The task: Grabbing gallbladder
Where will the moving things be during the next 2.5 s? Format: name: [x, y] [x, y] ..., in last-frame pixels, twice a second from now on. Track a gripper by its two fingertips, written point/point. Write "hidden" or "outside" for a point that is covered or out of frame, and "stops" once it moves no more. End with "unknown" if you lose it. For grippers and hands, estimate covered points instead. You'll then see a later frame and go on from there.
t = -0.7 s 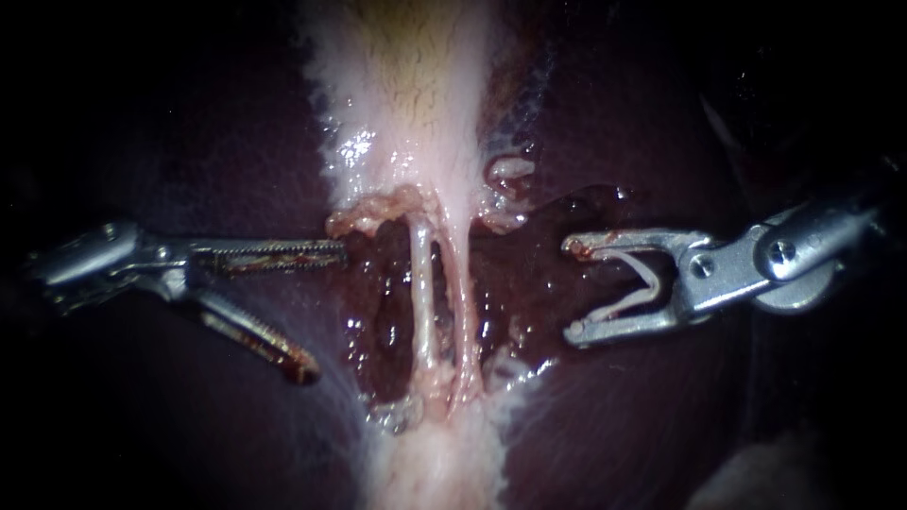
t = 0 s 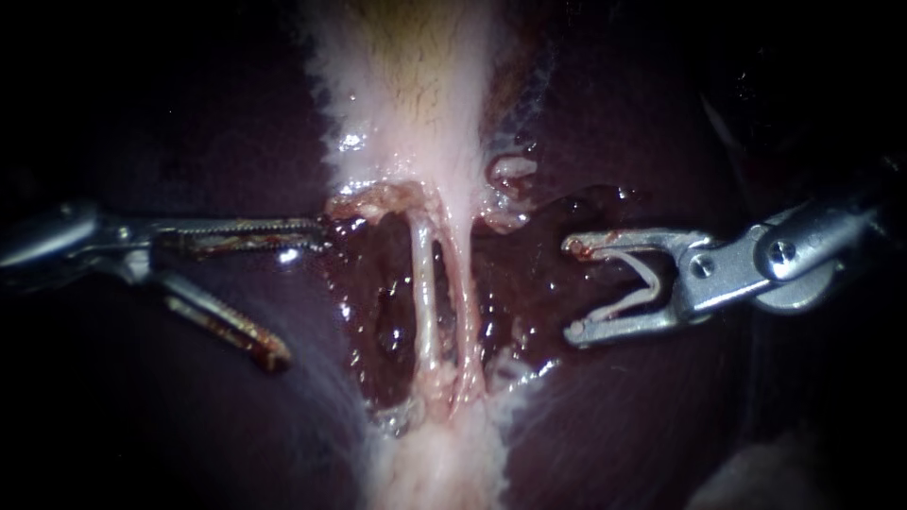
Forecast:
left gripper: [325, 234]/[286, 364] [309, 183]/[283, 316] [363, 162]/[359, 259] [356, 162]/[352, 232] [349, 162]/[346, 204] [342, 163]/[340, 177]

